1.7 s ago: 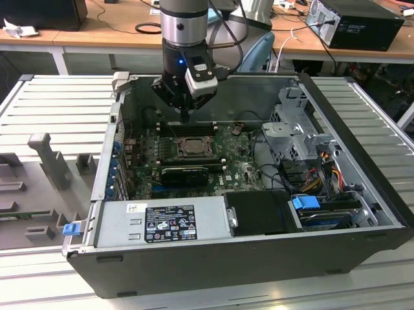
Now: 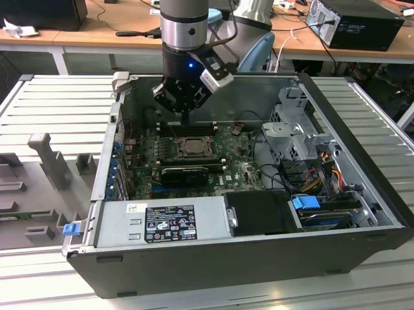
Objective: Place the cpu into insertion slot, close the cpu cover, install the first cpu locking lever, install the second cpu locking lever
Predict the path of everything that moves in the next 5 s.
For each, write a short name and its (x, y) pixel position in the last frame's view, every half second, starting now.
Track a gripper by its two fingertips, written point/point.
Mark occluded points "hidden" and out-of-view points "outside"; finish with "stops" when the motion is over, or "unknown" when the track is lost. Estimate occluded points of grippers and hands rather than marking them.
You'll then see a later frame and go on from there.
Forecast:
metal cpu locking lever: (172, 130) (172, 130) (172, 130) (172, 130) (172, 130) (172, 130) (172, 130) (172, 130) (175, 130) (179, 130) (182, 131)
gripper: (185, 125)/(184, 125) (184, 125)/(184, 125) (179, 126)/(179, 126) (175, 128)/(175, 128) (175, 130)/(175, 130) (168, 129)/(168, 129) (162, 129)/(162, 129) (160, 128)/(160, 128) (161, 125)/(161, 125) (172, 125)/(171, 125) (174, 125)/(174, 125)

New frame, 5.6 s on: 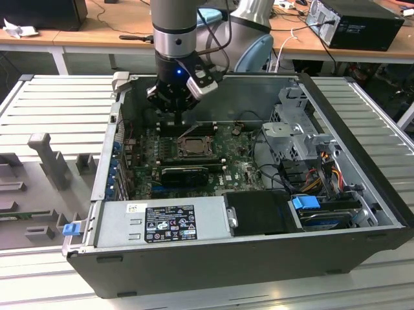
gripper: (178, 124)/(177, 125) (186, 124)/(186, 124) (195, 125)/(195, 125) (203, 124)/(202, 124) (202, 124)/(202, 124) (197, 125)/(196, 125) (194, 125)/(194, 125) stops

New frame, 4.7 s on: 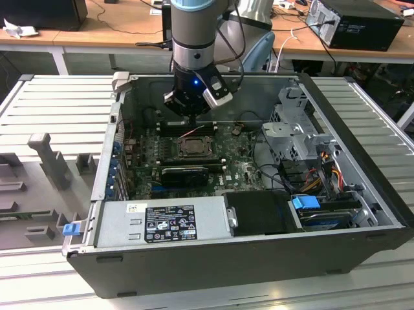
gripper: (192, 126)/(192, 126) (194, 127)/(193, 127) (195, 127)/(195, 127) (196, 128)/(195, 128) (196, 129)/(196, 129) (197, 130)/(197, 130) (199, 131)/(199, 131) (200, 132)/(200, 132) (200, 133)/(200, 133) stops

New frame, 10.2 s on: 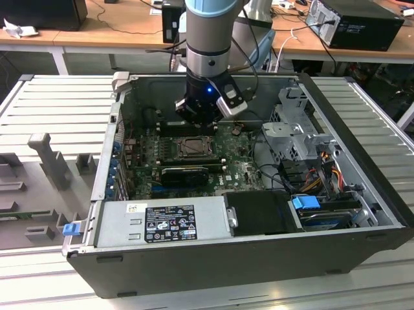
gripper: (203, 135)/(203, 135) (204, 137)/(203, 137) (204, 133)/(204, 133) (205, 138)/(205, 138) (204, 143)/(203, 143) (204, 147)/(204, 147) (204, 148)/(204, 148) (204, 149)/(204, 149) (203, 149)/(203, 149) (202, 149)/(202, 149) (197, 148)/(196, 148)

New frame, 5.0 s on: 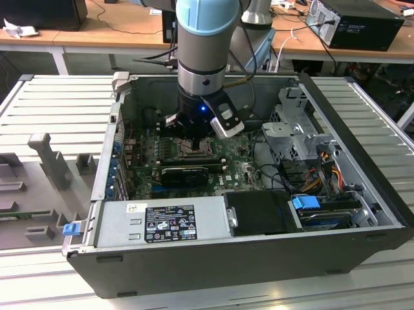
gripper: (197, 148)/(196, 148) (191, 152)/(191, 152) (189, 155)/(189, 155) (186, 156)/(186, 156) (182, 155)/(182, 155) (181, 157)/(180, 157) (180, 158)/(180, 158) stops

